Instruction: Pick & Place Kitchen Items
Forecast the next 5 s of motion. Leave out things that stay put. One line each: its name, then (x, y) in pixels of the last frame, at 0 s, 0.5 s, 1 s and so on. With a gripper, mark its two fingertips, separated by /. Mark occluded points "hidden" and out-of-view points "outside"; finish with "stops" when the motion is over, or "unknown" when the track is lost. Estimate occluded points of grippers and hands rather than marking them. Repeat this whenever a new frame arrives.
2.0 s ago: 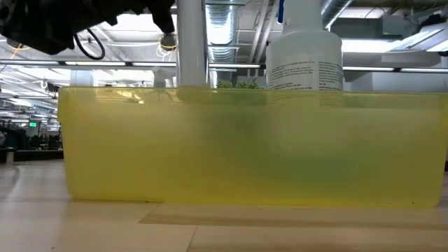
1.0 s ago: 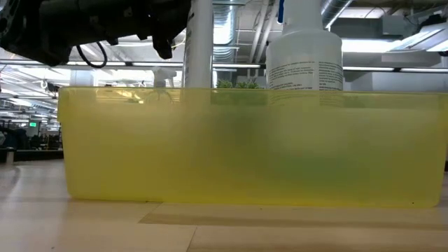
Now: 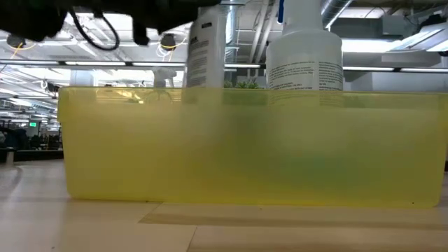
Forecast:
small white bottle: (204, 64) (195, 92) (189, 106) (191, 111) (203, 108) (211, 108) (220, 109) (229, 108) (238, 107) stops
robot's left gripper: (211, 9)/outside (209, 35)/(219, 29) (198, 48)/(208, 43) (196, 52)/(206, 48) (206, 49)/(216, 44) (216, 50)/(226, 45) (227, 30)/(236, 24) (235, 28)/(245, 22) (241, 36)/(252, 28) (239, 30)/(251, 21) (235, 27)/(254, 13)

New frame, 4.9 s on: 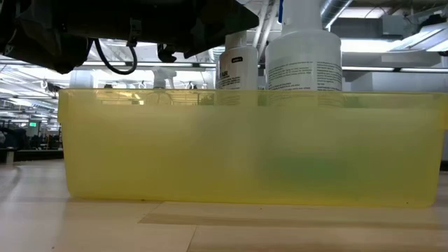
robot's left gripper: (237, 31)/(254, 19) (224, 6)/outside (173, 4)/outside (133, 34)/(124, 14) (133, 45)/(129, 29) (134, 65)/(138, 55) (146, 84)/(155, 77) (157, 53)/(167, 58) (145, 55)/(159, 57) (148, 72)/(161, 74) (150, 78)/(165, 80)

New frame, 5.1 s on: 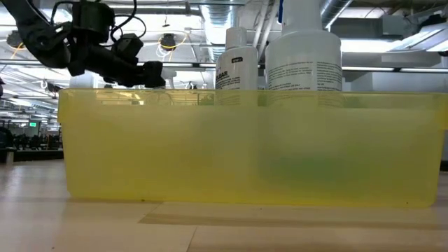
clear spray bottle: (160, 118) (160, 118) (160, 118) (159, 118) (156, 111) (149, 92) (143, 78) (145, 65) (134, 49) (130, 28) (142, 8)
robot's left gripper: (150, 80)/(165, 81) (151, 86)/(166, 87) (152, 83)/(165, 82) (157, 83)/(164, 83) (156, 78)/(162, 77) (149, 51)/(155, 49) (143, 38)/(147, 35) (151, 22)/(151, 16) outside outside outside

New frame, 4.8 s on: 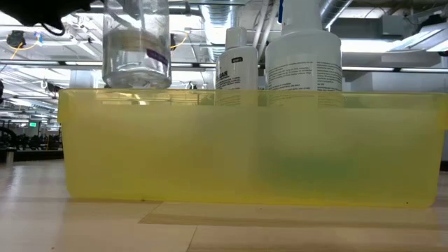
clear spray bottle: (137, 13) (150, 0) (162, 0) (180, 0) (194, 12) (204, 28) (202, 40) (199, 53) (193, 64) (192, 73) (194, 75)

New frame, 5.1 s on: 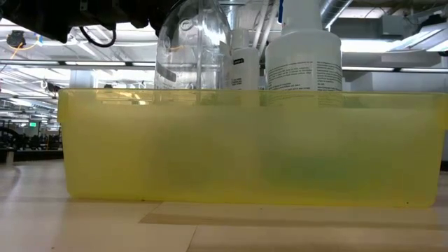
clear spray bottle: (194, 76) (196, 80) (195, 85) (196, 86) (195, 88) (194, 90) (188, 89) (181, 87) (193, 91) stops
robot's left gripper: outside (212, 8)/outside (209, 15)/(206, 5) (211, 18)/(208, 9) (211, 18)/(209, 9) (211, 21)/(206, 4) outside outside (181, 30)/(173, 13) (180, 42)/(174, 27) (161, 41)/(146, 20)

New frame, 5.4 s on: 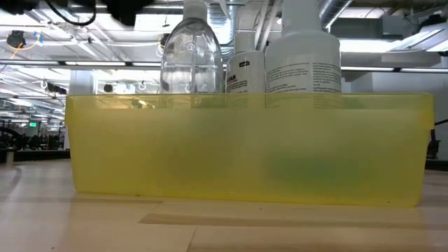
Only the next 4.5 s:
blue sponge: hidden hidden hidden hidden hidden hidden hidden hidden (430, 169) (439, 139)
robot's right gripper: outside outside outside (394, 46)/(373, 67) (392, 125)/(405, 137) (404, 162)/(424, 168) (401, 168)/(417, 171) (416, 172)/(417, 173) (446, 175)/(446, 175) outside

